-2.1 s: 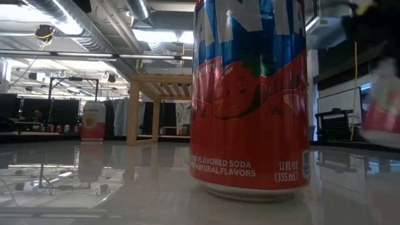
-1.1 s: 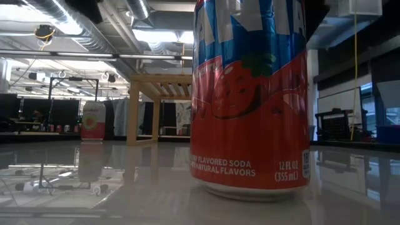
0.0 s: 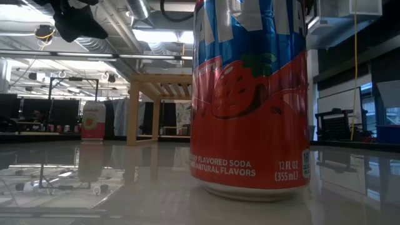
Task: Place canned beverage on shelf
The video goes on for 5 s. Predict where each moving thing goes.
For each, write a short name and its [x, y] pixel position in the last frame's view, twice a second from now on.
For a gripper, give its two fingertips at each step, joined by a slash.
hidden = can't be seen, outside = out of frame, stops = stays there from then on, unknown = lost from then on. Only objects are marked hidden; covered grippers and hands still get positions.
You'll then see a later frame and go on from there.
robot's left gripper: [107, 37]/[98, 6] [109, 38]/[100, 8] [110, 38]/[102, 9] [111, 38]/[102, 11] [110, 38]/[100, 9] [113, 34]/[104, 4] [125, 14]/outside [180, 11]/outside [246, 49]/[262, 26] [252, 51]/[270, 25] [248, 57]/[276, 26]
robot's right gripper: [273, 75]/[273, 84] [267, 87]/[268, 92] [267, 89]/[268, 91] [271, 91]/[270, 93] [263, 90]/[264, 93] [253, 87]/[256, 95] [255, 16]/[253, 38] outside/[312, 7] outside/[360, 19] outside/[361, 19] outside/[361, 22]

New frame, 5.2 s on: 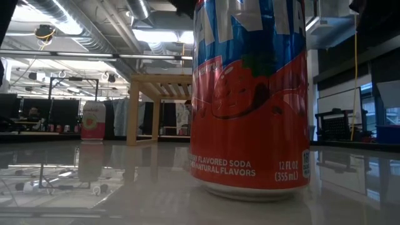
robot's left gripper: [247, 61]/[274, 31] [242, 86]/[261, 67] [244, 102]/[264, 86] [251, 113]/[276, 96] [252, 113]/[272, 99] [253, 54]/[272, 25] outside [232, 44]/[242, 31] [234, 54]/[243, 43] [240, 59]/[249, 48] [241, 58]/[252, 45]
robot's right gripper: outside/[364, 22] outside/[368, 22] outside/[364, 21] outside/[360, 20] outside/[355, 21] outside/[356, 19] outside/[342, 20] outside/[336, 22] stops

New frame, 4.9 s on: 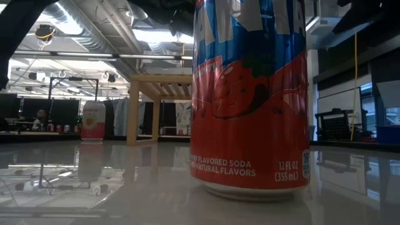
robot's left gripper: [242, 57]/[252, 45] [240, 48]/[251, 33] outside outside [114, 11]/outside [106, 47]/[128, 46] [98, 76]/[118, 80] [91, 88]/[110, 95] [85, 95]/[104, 102] [86, 105]/[106, 111] [87, 111]/[106, 117]
robot's right gripper: outside/[336, 24] [342, 1]/[338, 26] [343, 1]/[339, 26] outside/[336, 23] outside/[333, 20] outside/[330, 19] outside/[327, 18] outside/[327, 18] outside/[328, 20] stops

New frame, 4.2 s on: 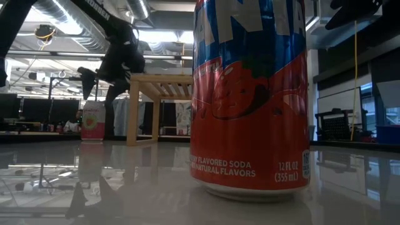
white and pink Spindrift can: [93, 121] [94, 121] [96, 121] [99, 109] [112, 54] [136, 6] [184, 1] hidden hidden hidden hidden
robot's left gripper: [85, 100]/[104, 107] [87, 106]/[107, 112] [88, 112]/[107, 117] [90, 106]/[104, 109] [101, 53]/[117, 49] outside outside [208, 32]/[232, 10] [222, 81]/[250, 65] [220, 86]/[248, 70] [220, 87]/[248, 72]
robot's right gripper: outside/[328, 20] outside/[328, 20] outside/[328, 20] [333, 3]/[329, 22] [335, 7]/[330, 23] [339, 8]/[331, 23] [351, 2]/[332, 21] [365, 14]/[334, 42] [344, 61]/[323, 73] [286, 98]/[285, 98] [276, 114]/[276, 114]

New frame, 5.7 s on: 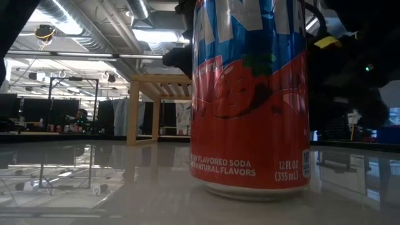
white and pink Spindrift can: hidden [206, 106] [205, 109] [205, 111] [205, 111] [205, 111] [205, 110] [206, 110] [187, 117] [159, 130] [154, 130]
robot's left gripper: [209, 96]/[236, 86] [192, 96]/[217, 89] [193, 96]/[224, 86] [192, 71]/[217, 54] [153, 23]/outside [148, 70]/[137, 44] [165, 67]/[158, 38] [194, 62]/[197, 38] [215, 84]/[221, 67] [196, 67]/[208, 37] [143, 123]/[174, 100]
robot's right gripper: [266, 132]/[266, 132] [271, 131]/[271, 131] [271, 131]/[271, 131] [271, 123]/[271, 123] [255, 41]/[255, 42] [218, 29]/[225, 49] [218, 22]/[228, 56] [258, 8]/[257, 53] [271, 15]/[271, 57] [268, 17]/[270, 57] [271, 20]/[270, 58]

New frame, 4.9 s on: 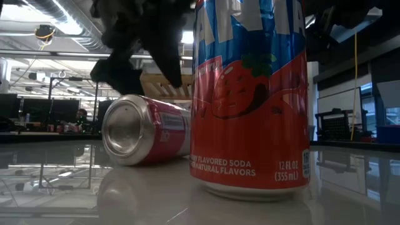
white and pink Spindrift can: [153, 130] [159, 131] [176, 6] hidden hidden hidden hidden hidden hidden hidden hidden
robot's left gripper: [146, 110]/[175, 86] [148, 150]/[176, 138] [192, 14]/outside outside outside outside outside outside outside outside outside
robot's right gripper: [270, 19]/[270, 58] [278, 23]/[274, 62] outside outside outside outside outside outside outside outside outside

